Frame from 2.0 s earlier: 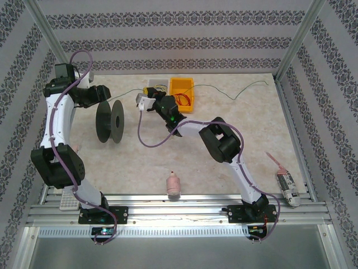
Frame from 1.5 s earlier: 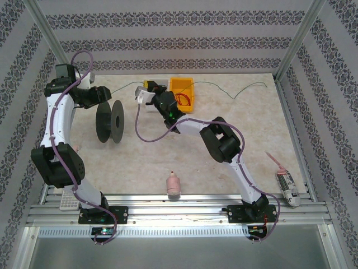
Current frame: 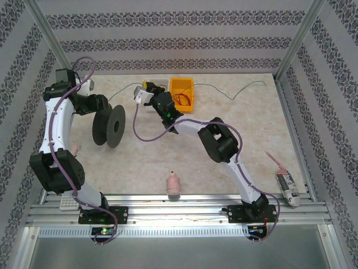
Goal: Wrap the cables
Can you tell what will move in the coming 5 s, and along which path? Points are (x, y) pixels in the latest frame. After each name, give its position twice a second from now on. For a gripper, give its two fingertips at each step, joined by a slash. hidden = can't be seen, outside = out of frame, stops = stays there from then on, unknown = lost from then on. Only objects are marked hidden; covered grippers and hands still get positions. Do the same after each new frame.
dark grey spool: (109, 126) (107, 129) (108, 130) (112, 128) (113, 128) (115, 127) (121, 123) (119, 118) (113, 98) (111, 93) (113, 97)
green cable: (187, 88) (184, 90) (183, 91) (183, 91) (184, 91) (185, 91) (186, 89) (184, 86) (173, 77) (167, 76) (165, 78)
robot's left gripper: (94, 109)/(106, 106) (95, 119)/(106, 116) (99, 121)/(108, 119) (104, 119)/(112, 116) (105, 118)/(112, 116) (106, 117)/(111, 115) (109, 116)/(109, 116) (107, 112)/(108, 112) (100, 91)/(101, 91) (96, 86)/(97, 86) (98, 91)/(99, 91)
robot's right gripper: (145, 83)/(145, 83) (144, 83)/(144, 83) (142, 85)/(142, 84) (140, 88)/(140, 88) (143, 87)/(143, 87) (147, 83)/(147, 83) (146, 82)/(146, 82) (146, 92)/(152, 82) (162, 81)/(176, 60) (180, 88)/(191, 70) (180, 77)/(183, 72)

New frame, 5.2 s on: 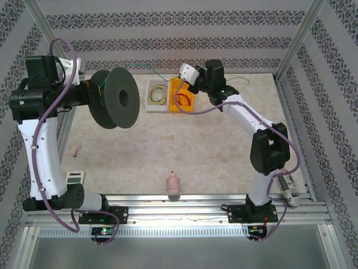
dark grey spool: (114, 98) (120, 92) (121, 88) (121, 82) (122, 66) (123, 50) (117, 59) (142, 90) (149, 98) (156, 106) (154, 86)
green cable: (164, 79) (163, 91) (163, 91) (163, 91) (160, 95) (157, 98) (146, 109) (178, 73) (178, 76) (179, 79) (178, 74)
robot's left gripper: (97, 91)/(98, 91) (103, 86)/(104, 86) (103, 81)/(103, 81) (104, 78)/(105, 78) (105, 63)/(106, 62) (103, 50)/(104, 50) (101, 58)/(102, 57) (130, 82)/(131, 82) (139, 101)/(140, 102) (146, 104)/(147, 105) (140, 78)/(141, 79)
robot's right gripper: (184, 75)/(184, 75) (188, 86)/(194, 76) (194, 86)/(204, 72) (193, 96)/(199, 85) (197, 93)/(197, 93) (187, 102)/(187, 101) (170, 107)/(170, 106) (157, 89)/(157, 89) (160, 62)/(160, 62) (185, 54)/(185, 54) (190, 72)/(190, 71)

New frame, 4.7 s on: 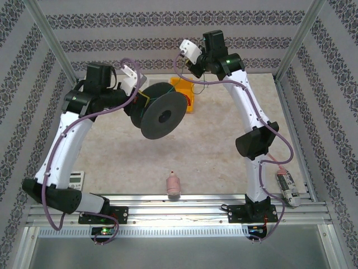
dark grey spool: (159, 110) (150, 73) (134, 48) (134, 48) (138, 48) (139, 47) (140, 45) (141, 46) (140, 49) (142, 49) (149, 52)
green cable: (179, 81) (176, 68) (169, 50) (168, 43) (171, 38) (168, 29) (166, 22) (168, 22) (170, 18) (175, 32) (175, 58)
robot's left gripper: (148, 99)/(148, 100) (131, 64)/(132, 64) (116, 49)/(117, 49) (115, 49)/(116, 49) (119, 48)/(120, 48) (121, 48)/(122, 48) (120, 46)/(121, 46) (121, 47)/(122, 47) (116, 49)/(117, 49) (119, 49)/(120, 49) (125, 47)/(126, 47)
robot's right gripper: (189, 62)/(189, 61) (190, 82)/(191, 80) (185, 98)/(188, 95) (183, 99)/(189, 92) (168, 94)/(175, 85) (165, 76)/(172, 69) (170, 79)/(178, 72) (181, 82)/(191, 72) (175, 72)/(187, 61) (180, 80)/(180, 80) (182, 104)/(182, 104)

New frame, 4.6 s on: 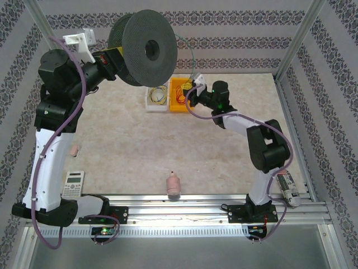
dark grey spool: (143, 49) (151, 53) (159, 56) (164, 83) (169, 109) (169, 111) (170, 113) (174, 89) (172, 77) (172, 74) (177, 84)
green cable: (176, 36) (174, 64) (172, 92) (175, 98) (180, 98) (189, 98) (198, 97) (190, 83) (179, 62) (168, 47) (175, 53)
robot's left gripper: (121, 49)/(122, 49) (125, 45)/(126, 45) (140, 49)/(141, 49) (161, 75)/(162, 75) (163, 97)/(163, 98) (169, 108)/(170, 109) (170, 105)/(170, 106) (161, 77)/(162, 77) (158, 68)/(159, 68) (156, 64)/(157, 65) (161, 74)/(162, 75)
robot's right gripper: (182, 86)/(182, 86) (178, 111)/(178, 111) (171, 147)/(171, 146) (167, 124)/(167, 124) (184, 83)/(184, 83) (195, 57)/(195, 57) (216, 67)/(216, 67) (203, 85)/(203, 85) (200, 89)/(201, 89) (201, 90)/(204, 86) (210, 79)/(217, 66)

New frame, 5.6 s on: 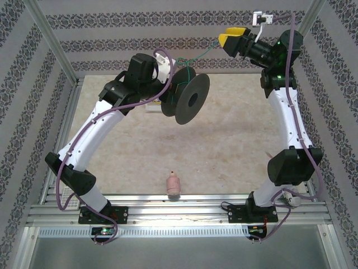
dark grey spool: (185, 95) (187, 95) (187, 91) (188, 93) (189, 95) (188, 97) (186, 105) (186, 117) (186, 109) (185, 88) (184, 71)
green cable: (187, 62) (190, 62) (190, 59) (192, 61) (194, 62) (197, 68) (207, 73) (214, 77) (214, 76) (209, 71) (203, 68)
robot's left gripper: (174, 85)/(175, 85) (177, 85)/(178, 85) (177, 81)/(178, 82) (177, 81)/(178, 82) (179, 85)/(180, 85) (179, 78)/(180, 78) (179, 92)/(179, 92) (179, 103)/(179, 103) (171, 97)/(172, 97) (158, 74)/(159, 75) (164, 64)/(165, 64)
robot's right gripper: (220, 36)/(226, 31) (220, 35)/(223, 33) (220, 40)/(222, 39) (219, 37)/(221, 36) (218, 31)/(219, 30) (216, 53)/(217, 53) (242, 36)/(243, 36) (245, 33)/(245, 33) (245, 53)/(245, 54) (242, 73)/(242, 73) (234, 80)/(234, 80)

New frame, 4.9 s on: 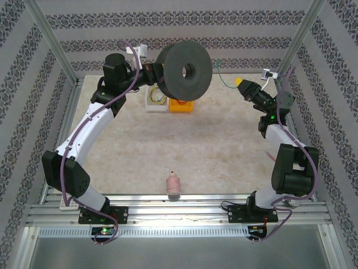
dark grey spool: (184, 71) (183, 71) (183, 72) (183, 83) (188, 97) (192, 96) (195, 94) (198, 91) (199, 88) (200, 87) (202, 95)
green cable: (205, 67) (195, 73) (185, 79) (179, 88) (185, 91) (192, 82) (196, 76) (200, 70) (201, 65) (202, 63) (205, 74)
robot's left gripper: (165, 66)/(165, 66) (154, 57)/(154, 56) (156, 61)/(157, 60) (172, 77)/(173, 77) (178, 88)/(179, 88) (183, 88)/(184, 89) (186, 87)/(187, 87) (190, 82)/(191, 82) (190, 81)/(191, 82) (191, 81)/(192, 81) (193, 87)/(194, 87)
robot's right gripper: (235, 79)/(235, 79) (214, 95)/(214, 95) (184, 113)/(184, 113) (170, 98)/(170, 98) (184, 71)/(184, 71) (197, 54)/(198, 54) (205, 45)/(205, 44) (199, 37)/(199, 37) (195, 32)/(195, 32) (192, 29)/(192, 30) (200, 42)/(200, 42)

